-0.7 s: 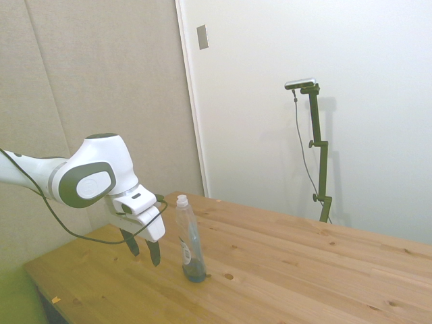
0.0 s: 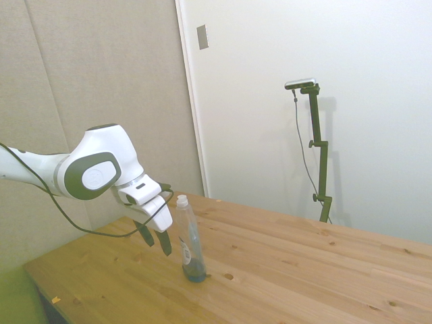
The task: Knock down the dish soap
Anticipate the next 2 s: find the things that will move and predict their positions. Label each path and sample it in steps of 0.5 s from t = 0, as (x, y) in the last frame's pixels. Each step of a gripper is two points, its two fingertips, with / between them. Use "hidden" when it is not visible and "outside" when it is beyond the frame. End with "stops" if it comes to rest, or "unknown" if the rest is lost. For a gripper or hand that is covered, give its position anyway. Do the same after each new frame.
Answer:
clear dish soap bottle: (191, 244) (191, 244) (191, 244) (213, 245) (241, 248)
gripper: (168, 248)/(152, 240) (171, 242)/(163, 236) (173, 240)/(171, 238) (196, 226)/(196, 226) (240, 223)/(240, 223)

